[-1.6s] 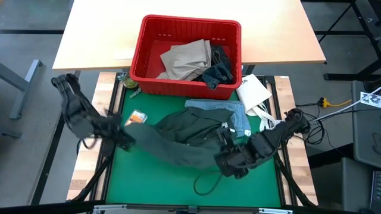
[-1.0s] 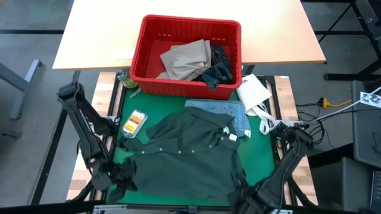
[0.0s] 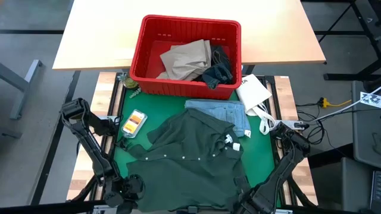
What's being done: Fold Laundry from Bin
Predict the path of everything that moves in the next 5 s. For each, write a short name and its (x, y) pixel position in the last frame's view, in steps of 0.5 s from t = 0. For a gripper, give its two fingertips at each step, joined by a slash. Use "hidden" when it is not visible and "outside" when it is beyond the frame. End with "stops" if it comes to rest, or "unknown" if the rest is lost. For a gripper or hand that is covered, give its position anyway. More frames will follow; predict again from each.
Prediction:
dark green button shirt: (189, 166) (190, 166) (190, 166) (190, 166) (190, 166) (190, 166) (190, 166) (190, 166) (190, 166) (190, 162) (189, 154)
left gripper: (141, 199)/(135, 205) (158, 176)/(150, 183) (170, 147)/(163, 153) (153, 126)/(147, 132) (145, 120)/(139, 127) (145, 120)/(139, 127) (147, 122)/(142, 129) (155, 130)/(150, 135) (154, 135)/(152, 137) (153, 127)/(151, 129) (147, 114)/(146, 115)
right gripper: (236, 197)/(244, 200) (221, 166)/(228, 170) (206, 132)/(212, 138) (203, 124)/(209, 131) (202, 126)/(207, 132) (202, 126)/(206, 132) (203, 125)/(206, 128) (207, 122)/(209, 125) (211, 119)/(212, 122) (217, 117)/(218, 119) (221, 114)/(223, 116)

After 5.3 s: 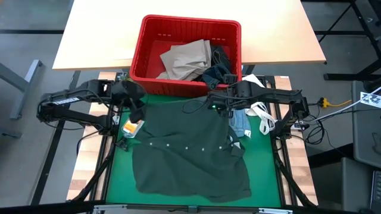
left gripper: (143, 109)/(142, 111) (139, 107)/(137, 109) (139, 108)/(137, 110) (143, 108)/(141, 110) (142, 106)/(140, 108) (139, 116)/(138, 118) (138, 127)/(137, 129) (139, 135)/(137, 137) (140, 144)/(138, 145) (144, 141)/(143, 143) (148, 134)/(146, 136)
right gripper: (223, 112)/(224, 115) (223, 112)/(225, 115) (223, 114)/(225, 117) (223, 115)/(224, 117) (224, 114)/(226, 117) (226, 128)/(228, 130) (227, 139)/(229, 142) (228, 144)/(230, 147) (229, 150)/(231, 152) (229, 143)/(230, 145) (230, 135)/(232, 137)

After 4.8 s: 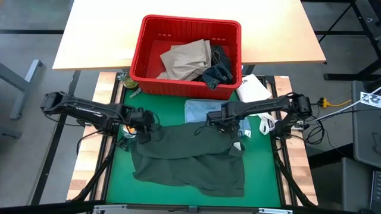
left gripper: (149, 135)/(147, 137) (146, 132)/(144, 134) (146, 130)/(144, 131) (148, 128)/(146, 130) (150, 128)/(148, 130) (149, 127)/(147, 129) (148, 127)/(146, 129) (146, 126)/(144, 128) (147, 124)/(145, 126) (148, 122)/(146, 124) (149, 121)/(146, 124)
right gripper: (227, 134)/(229, 136) (234, 136)/(236, 138) (238, 137)/(240, 139) (237, 135)/(239, 139) (231, 135)/(235, 140) (232, 136)/(235, 141) (233, 137)/(236, 141) (236, 138)/(238, 141) stops

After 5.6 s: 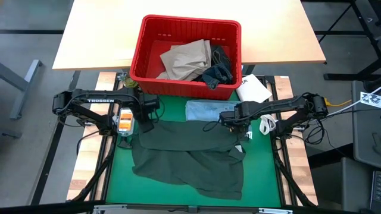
left gripper: (151, 121)/(145, 126) (151, 130)/(144, 135) (148, 141)/(141, 145) (146, 153)/(138, 156) (147, 160)/(139, 163) (145, 167)/(136, 171) (145, 168)/(136, 172) (144, 168)/(136, 172) (142, 170)/(137, 172) stops
right gripper: (238, 136)/(240, 139) (237, 136)/(240, 139) (236, 136)/(239, 140) (235, 135)/(239, 140) (228, 137)/(234, 143) (224, 167)/(231, 172) (226, 183)/(235, 188) (229, 192)/(237, 196) (230, 193)/(235, 196) (230, 194)/(232, 195) (232, 186)/(234, 187)

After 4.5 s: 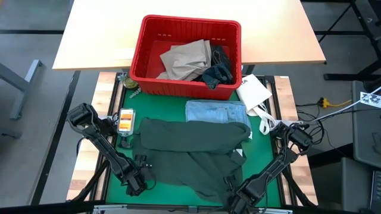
dark green button shirt: (190, 157) (190, 156) (189, 155) (189, 151) stops
left gripper: (141, 172)/(139, 174) (140, 171)/(138, 172) (139, 169)/(137, 170) (140, 155)/(138, 156) (143, 141)/(140, 142) (147, 135)/(145, 136) (149, 134)/(146, 135) (150, 133)/(143, 135) (148, 132)/(139, 134) (157, 138)/(149, 139) (166, 141)/(159, 142)
right gripper: (230, 194)/(232, 195) (232, 186)/(234, 187) (234, 178)/(236, 179) (233, 163)/(235, 164) (232, 149)/(235, 150) (233, 142)/(235, 143) (233, 141)/(236, 142) (231, 140)/(238, 142) stops

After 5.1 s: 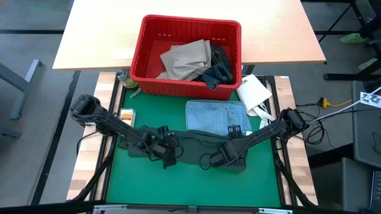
left gripper: (168, 141)/(161, 143) (175, 133)/(169, 135) (177, 131)/(171, 133) (170, 133)/(164, 134) (162, 143)/(155, 143) (158, 149)/(151, 148) (154, 154)/(146, 154) (151, 156)/(143, 157) (152, 156)/(144, 158) stops
right gripper: (229, 141)/(237, 143) (223, 141)/(232, 143) (210, 145)/(218, 147) (211, 144)/(219, 146) (213, 134)/(220, 136) (213, 135)/(221, 137) (216, 151)/(224, 153) (228, 166)/(236, 169) (236, 170)/(244, 172) (240, 169)/(247, 171) (243, 168)/(245, 169)

